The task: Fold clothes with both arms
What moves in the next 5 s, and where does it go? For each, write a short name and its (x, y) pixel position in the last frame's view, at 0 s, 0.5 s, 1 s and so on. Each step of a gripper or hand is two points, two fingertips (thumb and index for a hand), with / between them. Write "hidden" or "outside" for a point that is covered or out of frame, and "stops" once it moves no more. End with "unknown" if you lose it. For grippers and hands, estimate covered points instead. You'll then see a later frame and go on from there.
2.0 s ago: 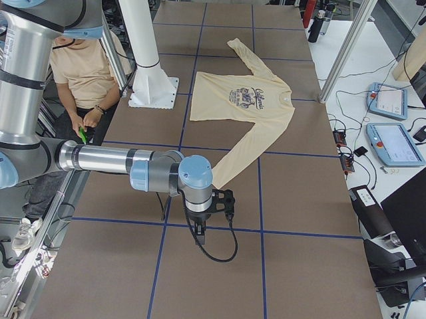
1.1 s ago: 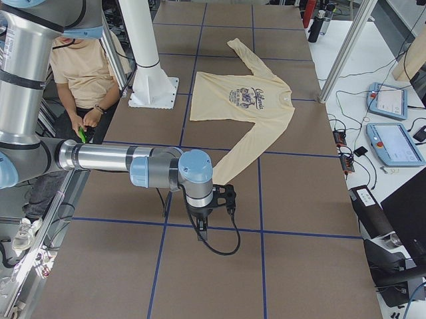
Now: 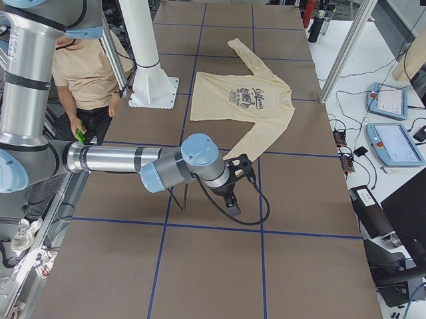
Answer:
green-handled reacher stick: (83, 154) (83, 154) (83, 154) hidden hidden hidden hidden hidden hidden hidden (83, 143)
human hand on the left: (85, 132)/(78, 137) (84, 131)/(78, 137) (84, 131)/(78, 136) outside outside outside outside outside outside outside (81, 120)/(76, 131)
human hand on the right: (109, 114)/(111, 118) (109, 113)/(111, 118) (108, 112)/(111, 118) (97, 121)/(98, 128) (90, 128)/(88, 134) (89, 128)/(87, 135) (89, 128)/(87, 136) outside outside outside outside
robot's right gripper: (230, 188)/(238, 210) (237, 167)/(245, 187) (239, 157)/(242, 176) (235, 167)/(236, 184) (225, 173)/(227, 188) (220, 175)/(222, 189) (220, 177)/(222, 188) (221, 179)/(222, 187) (223, 176)/(223, 176) (232, 148)/(232, 148) (254, 106)/(254, 106)

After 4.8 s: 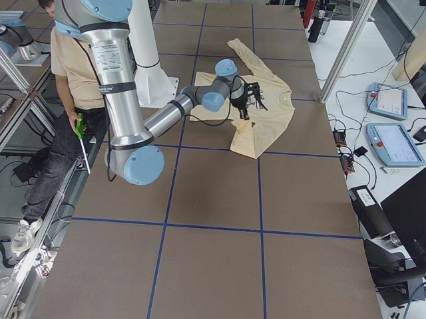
robot's left gripper: outside outside outside outside outside outside outside (253, 15)/(248, 20) (247, 26)/(243, 31) (243, 34)/(240, 39) (241, 37)/(238, 41)
robot's right gripper: (246, 121)/(246, 121) (263, 89)/(263, 89) (269, 69)/(269, 69) (266, 64)/(266, 65) (264, 63)/(264, 66) (266, 58)/(266, 67) (264, 73)/(265, 83) (253, 102)/(257, 115) (238, 138)/(243, 154) (233, 149)/(238, 166) (233, 149)/(238, 166)

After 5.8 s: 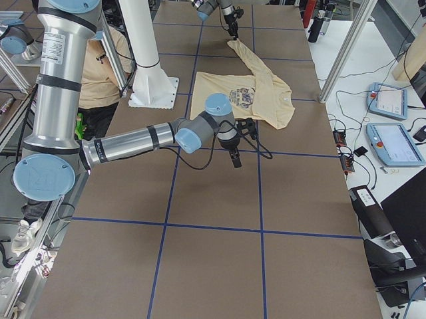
robot's left gripper: (237, 38)/(235, 41) (236, 39)/(235, 41) (235, 40)/(234, 40) (238, 36)/(238, 36) (254, 43)/(254, 43) (263, 60)/(263, 60) (268, 84)/(268, 84) (267, 95)/(267, 95) (268, 99)/(268, 100) (266, 94)/(268, 100) (249, 72)/(248, 78)
robot's right gripper: (233, 149)/(238, 166) (233, 149)/(238, 166) (233, 150)/(239, 167) (233, 150)/(239, 167) (234, 150)/(239, 168) (234, 151)/(239, 168) (234, 151)/(240, 168) (234, 151)/(239, 168) (234, 151)/(240, 168) (236, 151)/(241, 168) (237, 130)/(240, 147)

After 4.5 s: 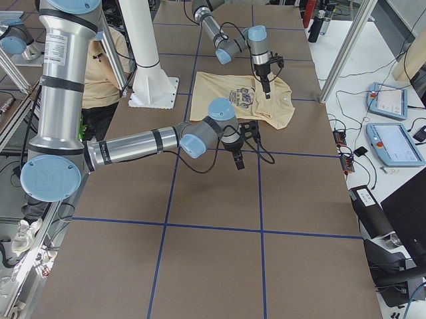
green-handled reacher stick: (83, 143) hidden (81, 145) (84, 146) (87, 147) (89, 148) (89, 148) (89, 151) (89, 154) stops
human hand on the left: outside outside (82, 117)/(76, 130) (84, 119)/(78, 131) (87, 122)/(81, 132) (89, 124)/(83, 132) (89, 125)/(83, 133) (89, 129)/(82, 137) (89, 134)/(81, 141) stops
robot's left gripper: (265, 93)/(267, 100) (248, 70)/(246, 76) (233, 52)/(230, 57) (218, 60)/(216, 65) (205, 68)/(203, 73) (202, 71)/(200, 75) (201, 72)/(200, 76) stops
robot's right gripper: (237, 150)/(242, 168) (237, 128)/(239, 146) (220, 106)/(219, 121) (201, 94)/(198, 107) (198, 93)/(195, 106) (198, 94)/(195, 106) (197, 94)/(194, 106) (198, 94)/(195, 106) (198, 98)/(195, 110) (196, 107)/(194, 118) (192, 113)/(190, 120)

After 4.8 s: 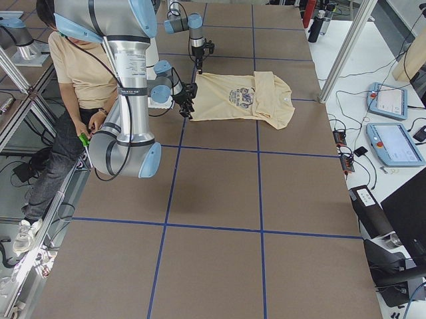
yellow long-sleeved shirt: (243, 98) (243, 98) (243, 98) (243, 98) (243, 98) (243, 98) (241, 97) (235, 93) (230, 93) (225, 93) (223, 93)
human hand on the left: (89, 136)/(82, 143) (88, 132)/(82, 139) (87, 128)/(81, 135) (86, 128)/(81, 135) (85, 126)/(81, 133) (85, 124)/(80, 131) (85, 123)/(81, 130) (87, 125)/(83, 132) (90, 126)/(86, 132) (93, 126)/(90, 133) (95, 127)/(92, 133)
human hand on the right: (89, 127)/(91, 134) (88, 127)/(91, 135) (87, 127)/(90, 136) (85, 127)/(89, 137) (83, 127)/(88, 137) (82, 127)/(88, 137) (82, 128)/(88, 138) (83, 131)/(88, 139) (91, 129)/(96, 136) (101, 127)/(104, 133) (106, 126)/(109, 131)
robot's left gripper: (200, 74)/(200, 74) (200, 74)/(200, 74) (200, 74)/(200, 74) (200, 74)/(200, 74) (200, 74)/(200, 74) (200, 74)/(200, 74) (200, 73)/(199, 73) (191, 55)/(191, 55) (177, 41)/(177, 41) (190, 50)/(190, 50) (213, 55)/(213, 55)
robot's right gripper: (193, 112)/(191, 119) (192, 115)/(190, 121) (192, 116)/(190, 122) (192, 118)/(191, 122) (192, 119)/(191, 123) (192, 119)/(192, 119) (194, 116)/(194, 116) (190, 98)/(190, 99) (169, 76)/(169, 76) (188, 82)/(188, 82) (217, 88)/(217, 88)

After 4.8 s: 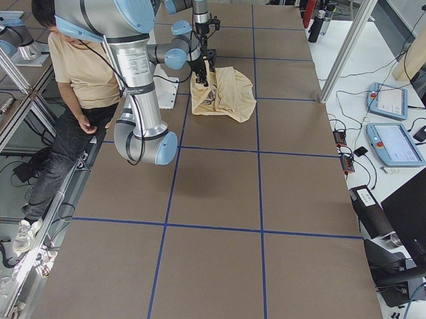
robot's left gripper: (206, 56)/(206, 56) (222, 52)/(222, 52) (231, 55)/(231, 55) (238, 67)/(238, 67) (241, 67)/(241, 68) (240, 57)/(239, 62) (229, 53)/(227, 59) (212, 65)/(210, 71) (210, 69)/(209, 74) (208, 71)/(208, 75) (206, 73)/(206, 74)
robot's right gripper: (208, 86)/(208, 87) (230, 90)/(230, 90) (241, 97)/(241, 97) (244, 110)/(244, 110) (245, 109)/(245, 111) (246, 97)/(246, 109) (243, 99)/(244, 112) stops

